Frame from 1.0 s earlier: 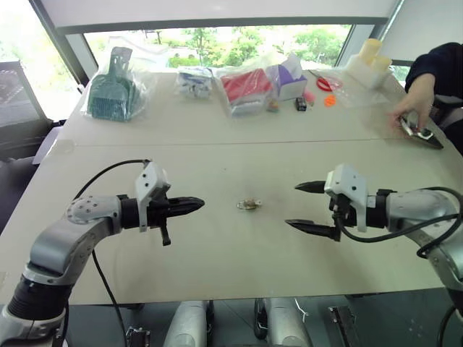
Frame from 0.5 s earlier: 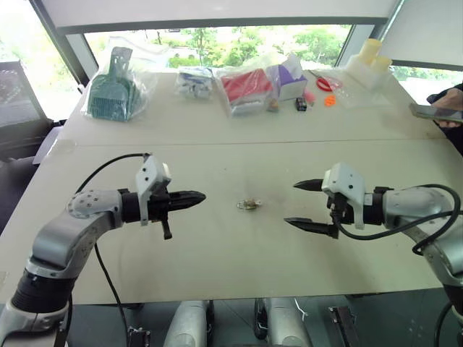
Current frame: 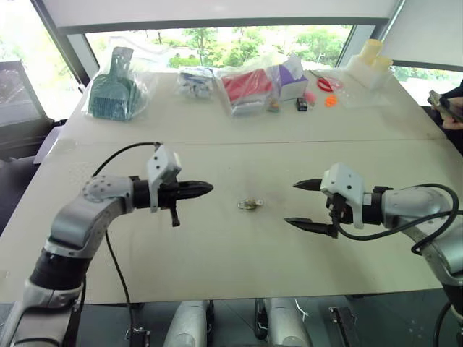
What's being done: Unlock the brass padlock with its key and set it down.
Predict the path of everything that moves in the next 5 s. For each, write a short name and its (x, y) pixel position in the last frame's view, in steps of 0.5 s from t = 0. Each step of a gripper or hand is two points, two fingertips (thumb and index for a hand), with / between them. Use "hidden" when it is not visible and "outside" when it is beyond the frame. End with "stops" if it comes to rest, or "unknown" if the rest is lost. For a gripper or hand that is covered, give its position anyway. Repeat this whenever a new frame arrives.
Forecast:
brass padlock with key: (249, 205) (249, 205) (249, 205) (242, 194) (233, 180) (231, 173) stops
left gripper: (213, 187)/(213, 189) (243, 183)/(249, 211) (250, 191)/(255, 219) (245, 183)/(249, 204) (236, 175)/(239, 186) (235, 168)/(237, 179) (237, 167)/(239, 178) (239, 170)/(240, 181) (237, 167)/(238, 178) stops
right gripper: (292, 186)/(283, 219) (294, 186)/(283, 219) (297, 192)/(284, 224) (285, 179)/(273, 213) (270, 165)/(258, 200) (250, 153)/(243, 189) (241, 167)/(241, 174) (244, 170)/(244, 181) (242, 155)/(243, 183) (232, 153)/(235, 180) (230, 167)/(233, 175)
human hand: (449, 101)/(442, 124) (443, 102)/(439, 121) (446, 103)/(440, 122) (450, 106)/(442, 120) (452, 107)/(443, 118) (449, 108)/(438, 118) (448, 109)/(437, 118) (448, 109)/(437, 117) (446, 107)/(434, 116) stops

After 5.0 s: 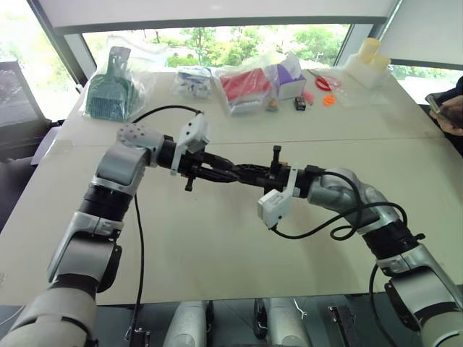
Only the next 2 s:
brass padlock with key: (231, 173) (231, 173) (232, 174) (233, 176) (250, 188)
left gripper: (236, 167)/(238, 179) (233, 163)/(233, 183) (226, 174)/(226, 177) (224, 177)/(224, 179) (204, 189)/(204, 192)
right gripper: (230, 168)/(233, 175) (230, 168)/(233, 175) (231, 169)/(234, 176) (231, 171)/(235, 179) (249, 184)/(252, 190)

